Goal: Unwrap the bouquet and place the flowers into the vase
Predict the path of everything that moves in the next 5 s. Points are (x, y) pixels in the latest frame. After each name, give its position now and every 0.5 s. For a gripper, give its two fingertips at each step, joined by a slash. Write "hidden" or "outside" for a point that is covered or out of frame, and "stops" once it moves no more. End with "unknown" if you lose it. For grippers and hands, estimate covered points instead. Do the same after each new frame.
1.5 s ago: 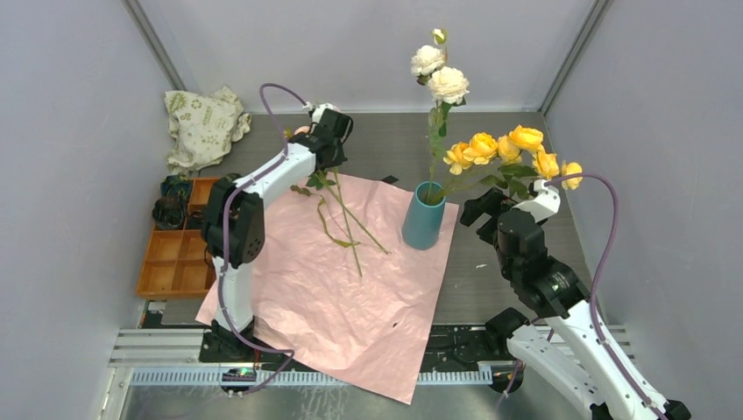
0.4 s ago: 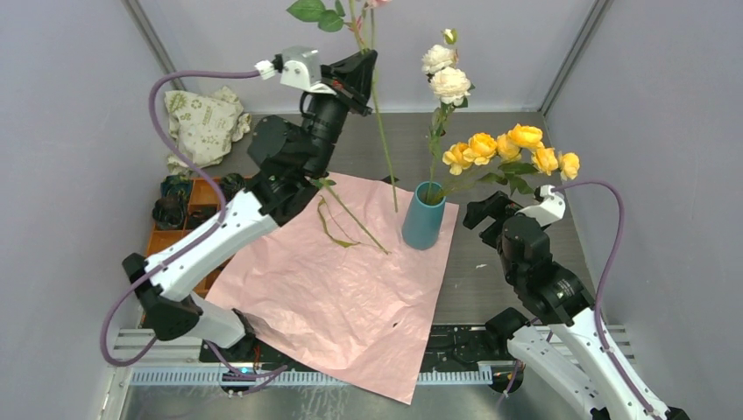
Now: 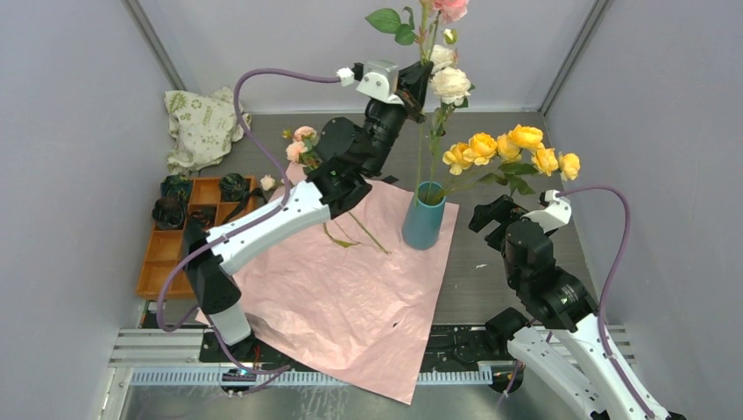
pink peony stem: (423, 72) (428, 83) (433, 94) (436, 106) (433, 119) (423, 116) stops
robot's left gripper: (428, 59)/(429, 59) (434, 43)/(436, 43) (439, 95)/(441, 96) (433, 132)/(435, 133) (419, 157)/(431, 160) (387, 168)/(406, 171) (323, 163)/(347, 156) (308, 166)/(309, 165) (304, 199)/(311, 187) (293, 197)/(300, 184) (300, 194)/(300, 194)

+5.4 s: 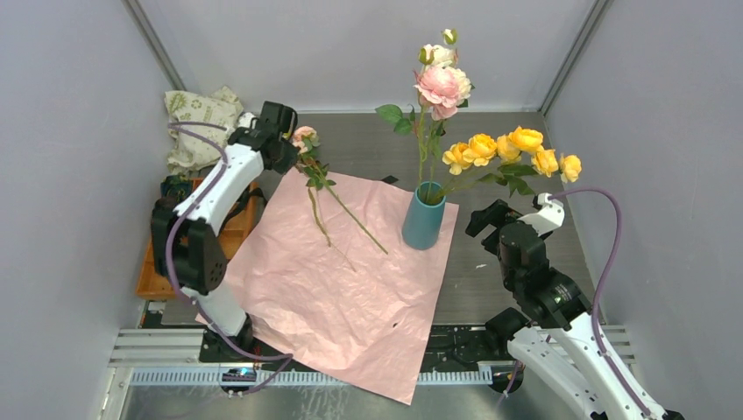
small cream rose stem: (306, 197) (309, 137) (357, 107) (402, 97) (447, 86) (442, 104) (436, 122) (432, 147) (427, 164) (419, 177) (408, 181)
robot's left gripper: (293, 164)/(294, 163) (318, 108)/(318, 107) (371, 82)/(372, 81) (453, 91)/(454, 91) (474, 72)/(475, 73) (481, 92)/(482, 93) (464, 128)/(465, 128) (448, 143)/(449, 143) (441, 160)/(446, 162) (422, 177)/(439, 182) (406, 172)/(439, 183)
robot's right gripper: (475, 213)/(505, 230) (488, 214)/(517, 233) (502, 218)/(530, 240) (511, 222)/(539, 245) (513, 222)/(542, 245) (512, 220)/(541, 243) (506, 217)/(536, 240) (504, 217)/(533, 240) stops

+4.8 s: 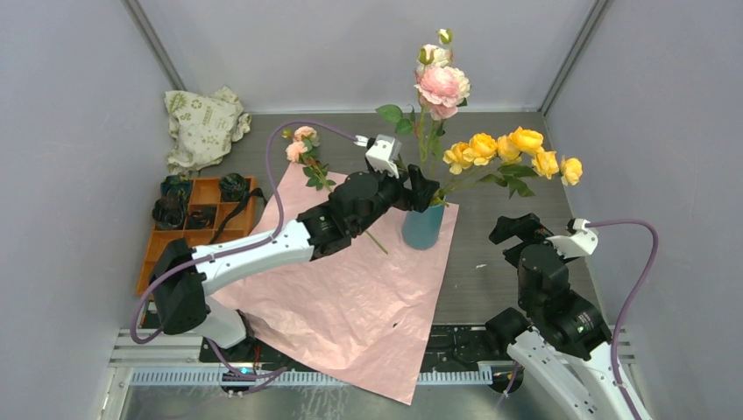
small cream rose stem: (410, 181) (404, 181) (397, 181) (387, 184) (378, 186) (374, 186) stops
peach double-bloom flower stem: (329, 186) (329, 186) (329, 186) (329, 186) (329, 186) (329, 186) (329, 186) (329, 186) (329, 186) (330, 186) (313, 155)
robot's left gripper: (411, 174)/(438, 182) (400, 168)/(435, 180) (391, 162)/(427, 174) (356, 172)/(395, 181) (326, 167)/(364, 171) (264, 153)/(299, 133) (284, 143)/(310, 121) (296, 164)/(317, 145) (302, 174)/(318, 158) (309, 168)/(310, 168) (292, 137)/(293, 136)

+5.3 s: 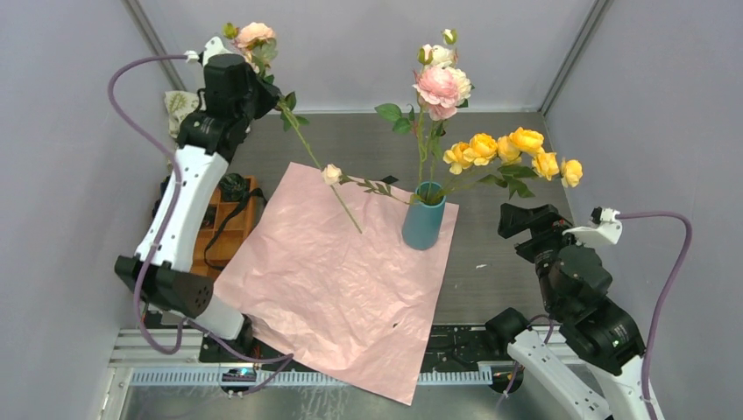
peach double-bloom flower stem: (289, 116) (267, 119) (266, 133) (279, 148) (293, 159) (301, 161) (308, 155) (334, 140) (376, 119) (418, 99) (438, 91)
robot's left gripper: (275, 91)/(276, 90) (252, 85)/(253, 85) (269, 107)/(270, 107) (290, 109)/(290, 109) (307, 132)/(307, 132) (305, 136)/(305, 136) (305, 135)/(307, 136) (287, 142)/(292, 149) (289, 141)/(295, 144) (297, 145)/(304, 146) (300, 148)/(308, 148)
robot's right gripper: (504, 204)/(531, 223) (456, 179)/(481, 184) (373, 203)/(391, 193) (320, 219)/(344, 199) (304, 191)/(331, 169) (297, 185)/(304, 179) (301, 181)/(305, 178) (337, 156)/(342, 153) (439, 114)/(446, 112) (428, 109)/(434, 108) (441, 96)/(447, 95)

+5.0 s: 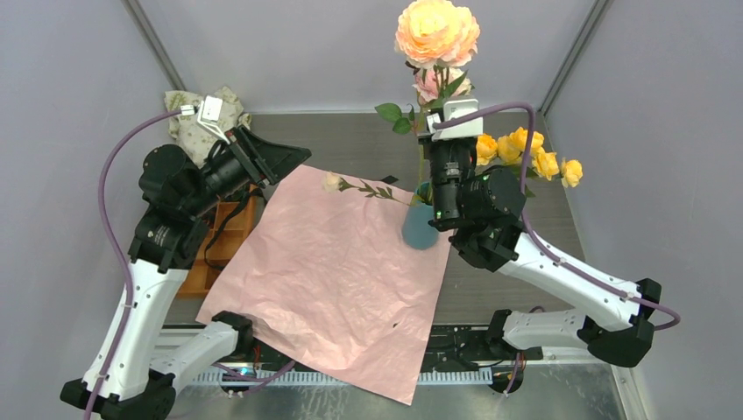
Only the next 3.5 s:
small cream rose stem: (371, 190) (371, 190) (373, 200) (374, 209) (375, 219) (375, 217) (373, 216) (369, 211)
peach double-bloom flower stem: (438, 91) (426, 125) (428, 136) (429, 146) (431, 156) (447, 160) (415, 159) (406, 154)
robot's right gripper: (441, 97)/(447, 97) (434, 137)/(439, 137) (442, 154)/(447, 155) (441, 166)/(458, 168) (432, 174)/(467, 175) (443, 168)/(486, 169) (490, 161)/(528, 171) (605, 171)/(633, 206)

